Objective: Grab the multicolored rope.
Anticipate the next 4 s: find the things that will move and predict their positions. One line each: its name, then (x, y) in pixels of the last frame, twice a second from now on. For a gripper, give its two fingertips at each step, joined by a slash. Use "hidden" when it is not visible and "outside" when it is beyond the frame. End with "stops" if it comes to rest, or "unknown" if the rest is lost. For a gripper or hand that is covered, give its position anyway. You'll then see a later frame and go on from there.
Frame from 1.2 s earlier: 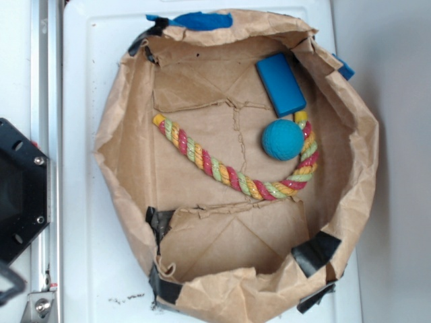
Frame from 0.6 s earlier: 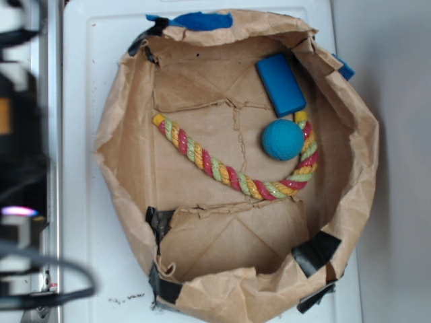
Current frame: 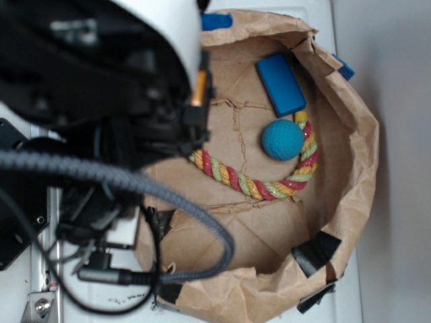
multicolored rope: (245, 182) (245, 182) (245, 182) (245, 182) (245, 182) (245, 184) (245, 183) (242, 178) (215, 149)
teal textured ball: (283, 140) (283, 140) (283, 140) (283, 140) (282, 141) (281, 144) (280, 152) (277, 149) (270, 139)
black robot gripper: (165, 71)/(158, 168) (195, 87)/(189, 180) (234, 102)/(227, 188) (252, 113)/(245, 194) (261, 120)/(254, 197) (271, 127)/(265, 199) (272, 137)/(265, 195) (267, 133)/(254, 191) (227, 100)/(214, 163)

